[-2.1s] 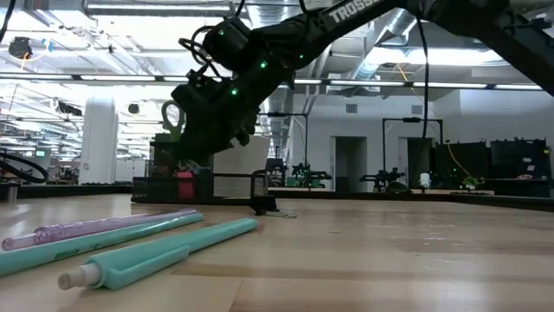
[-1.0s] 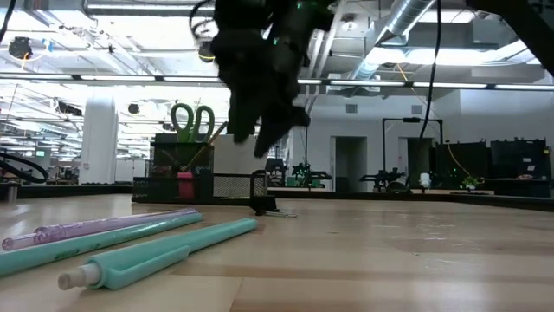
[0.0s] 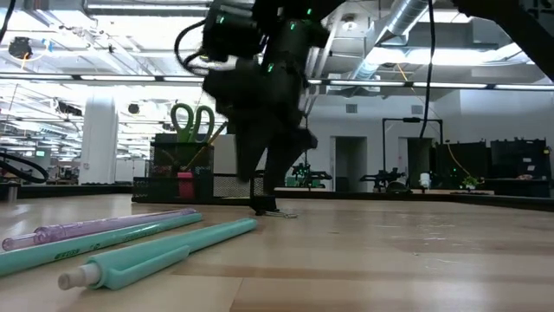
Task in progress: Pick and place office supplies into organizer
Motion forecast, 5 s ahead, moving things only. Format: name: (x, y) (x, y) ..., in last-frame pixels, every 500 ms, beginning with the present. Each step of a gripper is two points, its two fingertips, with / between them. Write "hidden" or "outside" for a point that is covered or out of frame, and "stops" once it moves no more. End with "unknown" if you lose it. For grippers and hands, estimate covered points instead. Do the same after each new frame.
black binder clip: (268, 206) (292, 207) (293, 207) (287, 207) (238, 168) (181, 123) (172, 140) (174, 162) hidden hidden hidden
robot's right gripper: (245, 187)/(267, 194) (259, 211)/(280, 214) (275, 213)/(289, 214) (289, 216)/(296, 215) (245, 181)/(247, 182) (173, 107)/(176, 110) (177, 145)/(182, 147) (177, 158)/(188, 163) (187, 83)/(196, 110) outside/(270, 24) outside

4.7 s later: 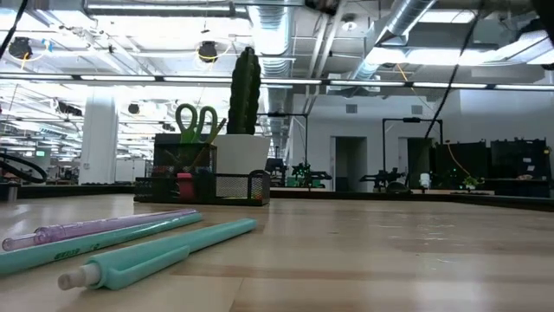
robot's left gripper: outside (245, 27)/(262, 10) (102, 126)/(107, 98) (72, 188)/(66, 175) (147, 141)/(155, 136) (195, 68)/(225, 65) (149, 150)/(177, 160) (203, 147)/(223, 156) (171, 183)/(197, 192) (144, 194)/(176, 202) (130, 208)/(153, 215)

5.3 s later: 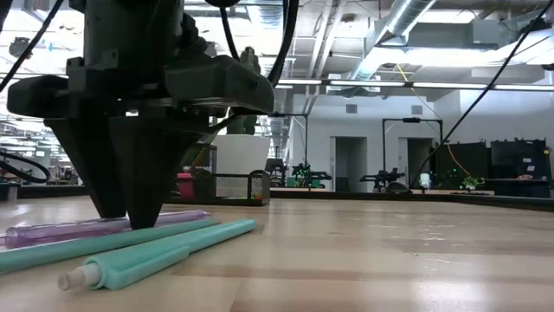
translucent purple pen: (99, 227) (140, 221) (131, 209) (122, 197) (116, 195) (112, 199) (108, 203) stops
robot's left gripper: (114, 246)/(138, 254) (170, 225)/(173, 226) (201, 104)/(202, 104) (211, 85)/(211, 85) (162, 114)/(164, 115) (89, 174)/(96, 182) (43, 182)/(45, 187) (28, 194)/(31, 202) (25, 208)/(27, 213) (55, 204)/(57, 210) (25, 216)/(26, 221)

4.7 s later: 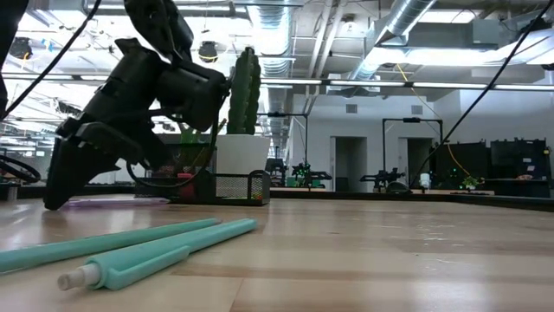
translucent purple pen: (108, 203) (106, 200) (107, 202) (107, 202) (112, 202) (116, 201) (123, 201) (143, 201) (162, 202) (177, 202) (177, 202)
robot's left gripper: (57, 207)/(60, 212) (28, 218)/(29, 220) (40, 216)/(41, 218) (37, 210)/(38, 215) (58, 201)/(57, 207) (61, 203)/(60, 209) (68, 210)/(68, 210) (121, 178)/(121, 178) (143, 158)/(143, 158) (178, 50)/(178, 50) (207, 123)/(207, 123)

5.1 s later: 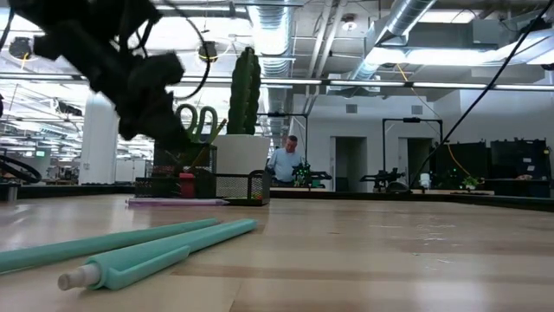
translucent purple pen: (177, 202) (177, 202) (181, 202) (181, 202) (181, 202) (189, 179) (203, 140) (208, 102) (185, 89) (173, 129) (176, 156)
black mesh desk organizer: (200, 179) (200, 179) (200, 179) (200, 179) (200, 179) (201, 178) (204, 178) (204, 178) (204, 178) (207, 178) (212, 178)
robot's left gripper: (194, 144)/(195, 143) (147, 193)/(149, 193) (139, 206)/(139, 206) (141, 205)/(139, 206) (160, 217)/(160, 219) (173, 218)/(174, 218) (200, 149)/(200, 147) (216, 104)/(216, 104) (174, 72)/(174, 72) (180, 123)/(180, 123) (182, 156)/(178, 157)

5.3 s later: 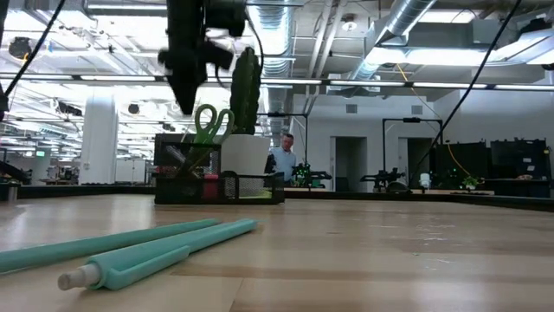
mint pen with clip: (156, 254) (156, 254) (156, 254) (156, 254) (156, 254) (156, 254) (156, 254) (156, 254) (156, 254) (153, 226) (149, 179)
robot's left gripper: (188, 120)/(186, 120) (227, 39)/(230, 33) outside (240, 15)/(248, 9) outside (170, 2)/outside (172, 3)/outside (175, 9)/(182, 6) stops
robot's right gripper: outside outside outside outside outside outside (308, 48)/(256, 60) (254, 199)/(205, 197) (238, 257)/(200, 251) (254, 304)/(234, 300) (235, 178)/(229, 180)

